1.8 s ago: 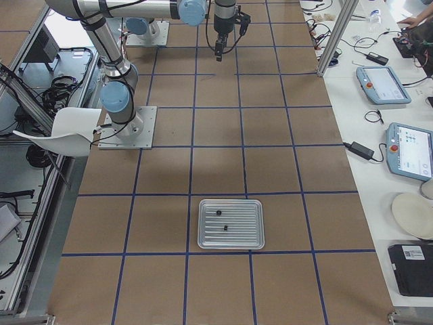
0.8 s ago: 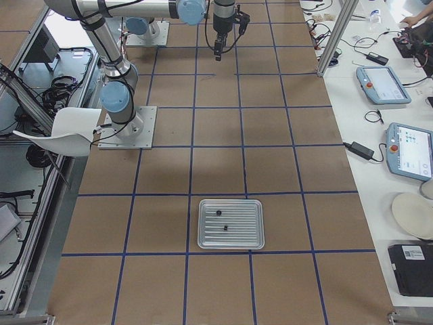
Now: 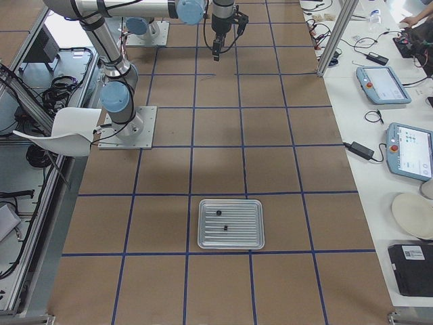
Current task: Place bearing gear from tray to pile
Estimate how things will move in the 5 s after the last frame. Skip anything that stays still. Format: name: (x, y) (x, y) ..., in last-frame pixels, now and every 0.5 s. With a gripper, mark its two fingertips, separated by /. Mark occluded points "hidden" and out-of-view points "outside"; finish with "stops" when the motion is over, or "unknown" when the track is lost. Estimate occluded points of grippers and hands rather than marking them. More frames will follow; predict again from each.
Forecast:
robot's right gripper: (221, 47)/(216, 60) (221, 48)/(216, 61) (221, 49)/(216, 62) (222, 57)/(219, 71) (219, 78)/(221, 94) (216, 119)/(223, 138) (218, 167)/(231, 186) (214, 198)/(230, 214) (220, 219)/(237, 234) (220, 221)/(238, 235) (218, 220)/(236, 231)

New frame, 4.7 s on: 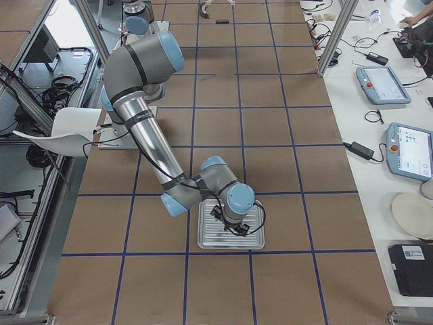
small black bearing gear: (225, 227) (225, 227) (225, 227) (226, 226) (229, 221) (239, 187) (250, 142) (250, 100) (243, 70) (236, 70) (228, 71)
robot's right gripper: (219, 220)/(237, 233) (218, 221)/(236, 231) (221, 224)/(234, 232) (223, 226)/(232, 231) (226, 226)/(228, 228) (238, 181)/(240, 183) (253, 122)/(255, 124) (251, 80)/(252, 82) (241, 67)/(242, 69) (229, 66)/(230, 68) (224, 66)/(225, 68)

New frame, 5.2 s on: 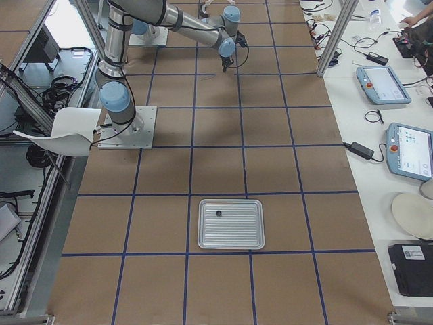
small black bearing gear: (225, 71) (226, 72) (226, 72) hidden hidden (226, 72) (226, 72) (226, 72) (226, 72) (228, 64) (232, 48)
robot's left gripper: outside/(227, 1) outside/(227, 1) outside/(227, 5) (231, 21)/(234, 31) (233, 47)/(237, 57) (234, 57)/(237, 67) (231, 62)/(234, 72) (225, 65)/(228, 76) (225, 68)/(228, 76) (227, 70)/(228, 72) (234, 56)/(235, 58)
robot's right gripper: (223, 66)/(224, 68) (223, 63)/(228, 69) (235, 63)/(240, 75) (243, 79)/(243, 94) (241, 112)/(240, 130) (226, 151)/(226, 171) (224, 188)/(224, 210) (225, 199)/(225, 220) (222, 204)/(222, 221) (221, 207)/(220, 219) (220, 208)/(219, 218)

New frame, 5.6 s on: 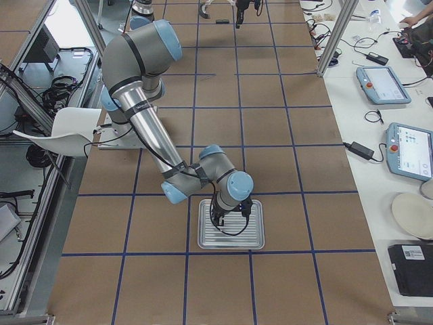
small black bearing gear: (237, 26) (228, 15) (222, 8) hidden hidden hidden hidden hidden hidden hidden hidden
round black bearing gear: hidden hidden (242, 138) (240, 104) (238, 70) hidden hidden hidden (224, 70) stops
robot's left gripper: (236, 24)/(236, 26) (224, 9)/(224, 11) (221, 7)/(221, 9) outside/(225, 6) outside outside outside outside outside/(239, 1) (237, 25)/(239, 35) (231, 53)/(233, 63)
robot's right gripper: (214, 212)/(214, 217) (227, 183)/(227, 188) (247, 129)/(246, 134) (247, 83)/(246, 87) (239, 63)/(238, 66) (228, 64)/(227, 67) (223, 65)/(222, 69) (227, 60)/(223, 71) (237, 63)/(232, 76) (236, 68)/(231, 82) (234, 61)/(229, 74)

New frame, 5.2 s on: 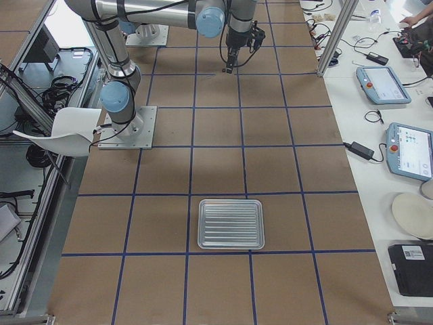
robot's left gripper: (228, 57)/(230, 68) (223, 63)/(225, 73) (222, 65)/(223, 73) (223, 68)/(223, 71) (226, 56)/(226, 59) (227, 29)/(228, 31) (225, 14)/(225, 15) (221, 11)/(221, 13) (221, 10)/(221, 13) outside/(231, 3) outside
robot's right gripper: (233, 58)/(229, 71) (229, 49)/(227, 62) (229, 47)/(226, 61) (229, 47)/(226, 60) (230, 50)/(226, 64) (230, 52)/(226, 66) stops

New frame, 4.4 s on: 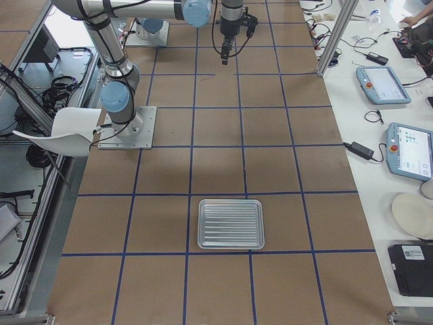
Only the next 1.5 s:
robot's left gripper: outside/(228, 6) outside outside outside

